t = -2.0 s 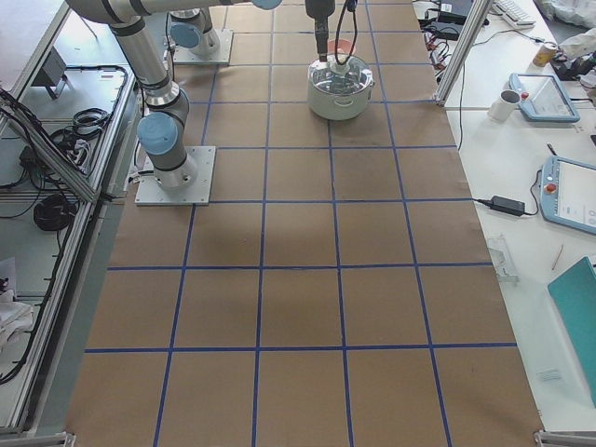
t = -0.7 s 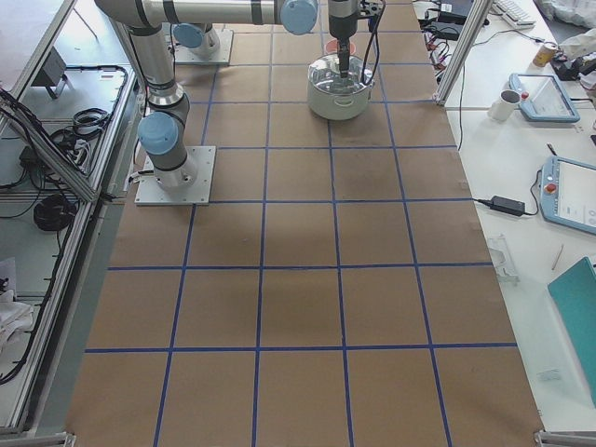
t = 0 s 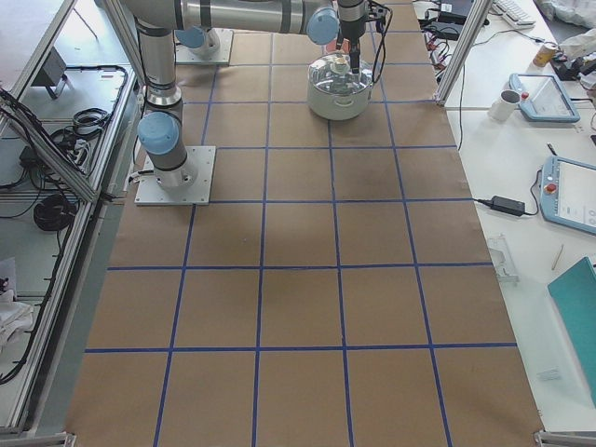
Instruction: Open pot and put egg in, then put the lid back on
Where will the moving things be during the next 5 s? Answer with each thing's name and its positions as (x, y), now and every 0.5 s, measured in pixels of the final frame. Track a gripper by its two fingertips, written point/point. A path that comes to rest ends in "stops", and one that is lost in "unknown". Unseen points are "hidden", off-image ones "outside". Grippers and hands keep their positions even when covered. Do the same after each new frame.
glass pot lid: (340, 75) (340, 75) (340, 75) (340, 74) (341, 70) (343, 74) (346, 84) (342, 100) (337, 104) (333, 109) (330, 111)
robot's left gripper: (337, 37)/(335, 49) (337, 41)/(335, 53) (338, 41)/(335, 53) (338, 41)/(335, 52) (337, 44)/(335, 55) (335, 48)/(333, 58) (334, 52)/(333, 59) (335, 52)/(334, 57) (338, 36)/(337, 41) (336, 40)/(336, 45) (334, 67)/(334, 72)
robot's right gripper: (354, 53)/(355, 72) (349, 55)/(348, 73) (345, 57)/(342, 74) (341, 62)/(340, 72) (341, 57)/(340, 66) (346, 58)/(346, 67) (349, 72)/(350, 83) (345, 84)/(347, 94) (339, 83)/(342, 94) (335, 89)/(338, 100) (333, 92)/(336, 103)

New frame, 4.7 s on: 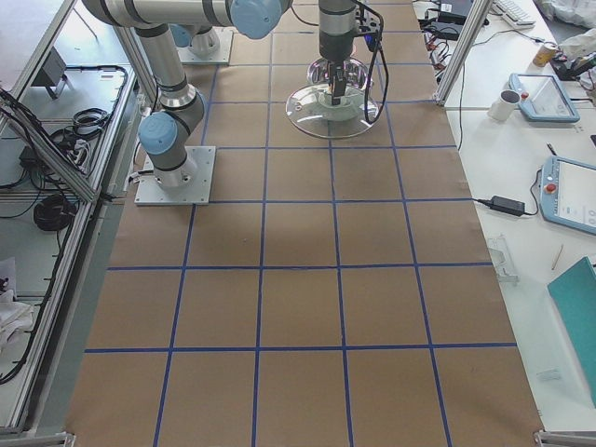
glass pot lid: (332, 111) (328, 111) (327, 112) (327, 113) (327, 114) (329, 107) (334, 93) (341, 81) (348, 69) stops
robot's left gripper: (335, 52)/(335, 57) (333, 75)/(334, 81) (334, 84)/(335, 89) (334, 80)/(335, 90) (334, 72)/(336, 84) (323, 40)/(325, 52) outside/(319, 6) outside outside stops
robot's right gripper: (334, 91)/(337, 103) (332, 91)/(335, 103) (329, 93)/(332, 106) (330, 94)/(332, 106) (330, 94)/(332, 107) (330, 93)/(332, 106) (337, 76)/(338, 89) (353, 60)/(353, 72) (352, 54)/(351, 64) stops

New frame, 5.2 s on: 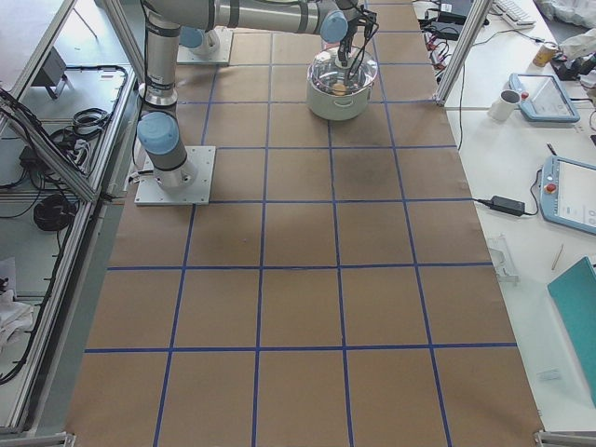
robot's right gripper: (347, 56)/(344, 65) (345, 58)/(342, 67) (344, 60)/(340, 69) (342, 59)/(339, 68) (342, 60)/(339, 69) (342, 61)/(339, 70) (342, 61)/(339, 70) (344, 54)/(339, 71) (347, 50)/(343, 68) (334, 52)/(334, 72) (322, 49)/(325, 69)

